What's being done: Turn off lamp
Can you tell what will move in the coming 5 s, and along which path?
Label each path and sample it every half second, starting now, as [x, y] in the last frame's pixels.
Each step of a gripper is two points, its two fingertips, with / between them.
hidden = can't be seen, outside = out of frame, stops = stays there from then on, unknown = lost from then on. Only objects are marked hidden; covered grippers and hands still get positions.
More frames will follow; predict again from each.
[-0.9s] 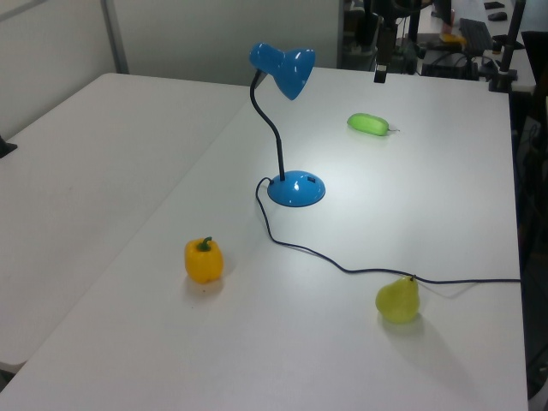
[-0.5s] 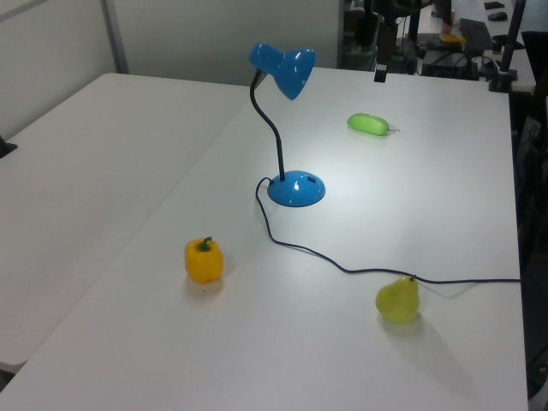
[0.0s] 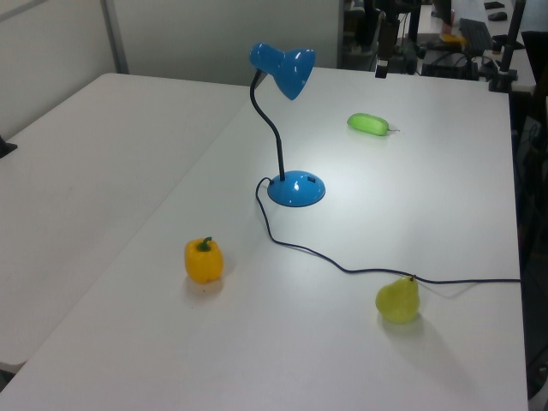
gripper: [383, 63]/[380, 77] [383, 66]/[380, 77] [381, 75]/[381, 75] [380, 77]/[380, 77] [383, 86]/[383, 86] [377, 113]/[377, 113] [358, 136]/[358, 137] [341, 151]/[341, 151] [327, 163]/[327, 164] [318, 171]/[318, 171] [316, 175]/[315, 175]

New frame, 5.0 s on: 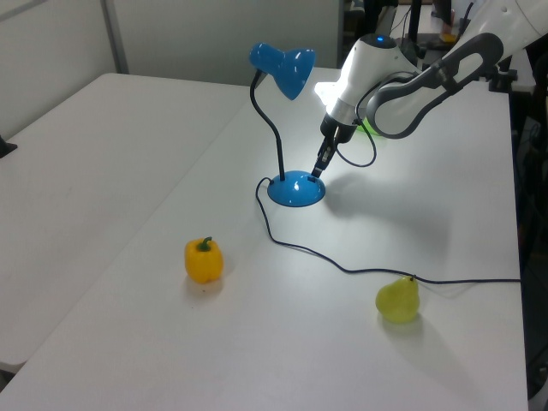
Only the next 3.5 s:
gripper: [316, 175]/[315, 175] [316, 177]/[316, 177] [316, 178]/[316, 178] [317, 179]/[317, 179] [338, 182]/[338, 182] [383, 156]/[383, 164] [411, 108]/[410, 126] [416, 76]/[406, 91]

